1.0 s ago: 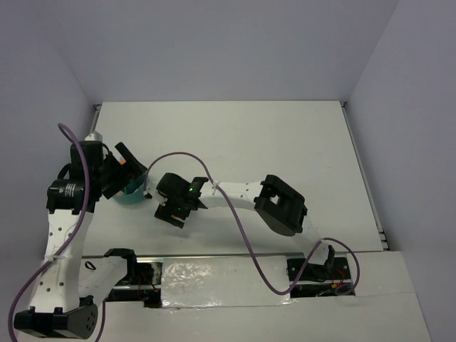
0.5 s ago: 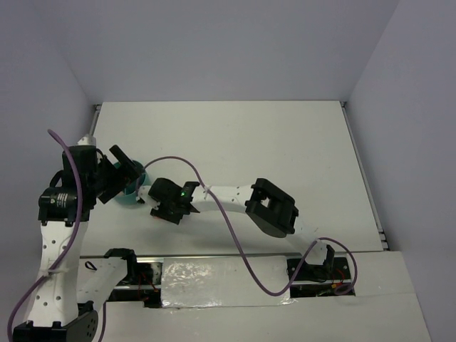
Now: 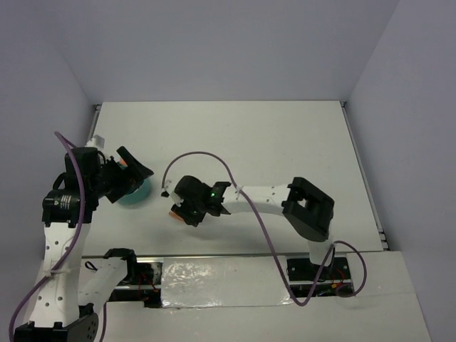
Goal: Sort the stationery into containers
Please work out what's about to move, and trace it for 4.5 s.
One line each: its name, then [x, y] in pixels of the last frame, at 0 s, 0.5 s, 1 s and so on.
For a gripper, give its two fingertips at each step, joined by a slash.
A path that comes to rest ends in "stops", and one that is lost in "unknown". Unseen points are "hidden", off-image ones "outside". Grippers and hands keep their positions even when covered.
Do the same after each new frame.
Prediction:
small orange stationery piece: [177, 217] [172, 193] [169, 181] [155, 177] [138, 173] [131, 177] [141, 180] stops
robot's left gripper: [132, 186]/[152, 171] [153, 179]/[168, 167] [155, 182]/[170, 170] [164, 173]/[166, 171] [133, 165]/[136, 164] [128, 168]/[131, 168] [122, 168]/[136, 168] [110, 160]/[137, 155] [91, 184]/[117, 171] [74, 208]/[103, 194]
robot's right gripper: [187, 222]/[190, 216] [181, 200]/[185, 194] [176, 188]/[179, 182] [173, 186]/[177, 181] [188, 179]/[204, 163] [200, 186]/[215, 169] [201, 187]/[216, 170] [220, 155]/[244, 143] [290, 154]/[320, 151] [307, 169]/[337, 168]

